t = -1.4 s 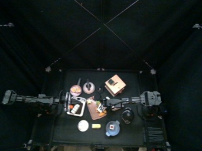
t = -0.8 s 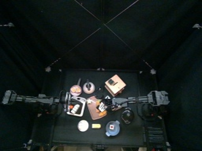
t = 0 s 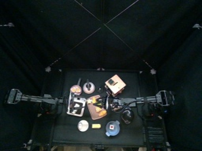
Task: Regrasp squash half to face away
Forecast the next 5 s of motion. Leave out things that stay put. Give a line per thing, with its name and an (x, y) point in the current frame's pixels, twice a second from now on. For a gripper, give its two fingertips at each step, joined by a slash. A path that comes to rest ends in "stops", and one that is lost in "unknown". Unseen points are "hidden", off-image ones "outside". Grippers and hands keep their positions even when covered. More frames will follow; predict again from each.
robot's left gripper: (84, 98)/(83, 107) (84, 95)/(84, 103) (87, 96)/(86, 102) (90, 97)/(89, 103) (92, 96)/(91, 101) (92, 96)/(92, 101) (92, 96)/(92, 101) (92, 96)/(92, 101) (92, 96)/(91, 101) (93, 99)/(92, 104) (93, 101)/(92, 106)

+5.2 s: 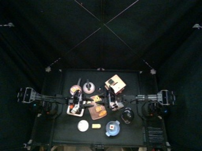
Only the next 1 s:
robot's left gripper: (93, 101)/(92, 108) (93, 98)/(92, 106) (91, 94)/(91, 101)

